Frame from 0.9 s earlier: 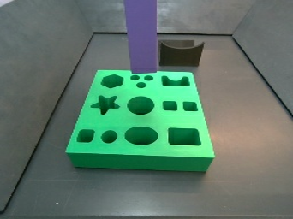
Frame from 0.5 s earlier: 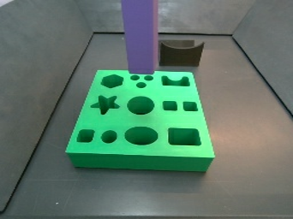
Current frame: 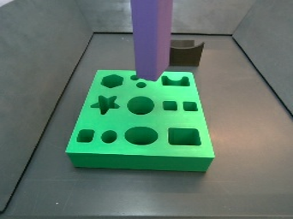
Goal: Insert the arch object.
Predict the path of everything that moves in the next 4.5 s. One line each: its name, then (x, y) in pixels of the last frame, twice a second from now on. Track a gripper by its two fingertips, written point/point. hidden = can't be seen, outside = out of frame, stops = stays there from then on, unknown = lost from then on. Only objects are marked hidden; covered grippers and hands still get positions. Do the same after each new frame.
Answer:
purple arch block: (152, 25) (163, 28) (172, 31) (175, 37) (178, 45) (178, 47) (179, 48) (181, 52) (178, 60) (172, 68)
green board with shaped holes: (141, 118) (141, 118) (141, 118) (141, 118) (141, 118) (141, 118) (141, 118) (142, 118) (140, 120) (136, 121)
gripper: outside outside (196, 2)/outside (197, 11)/(187, 5) (198, 29)/(194, 22) (199, 30)/(195, 23) (198, 29)/(194, 21) (203, 32)/(198, 24) (198, 44)/(195, 36) (187, 53)/(185, 45)

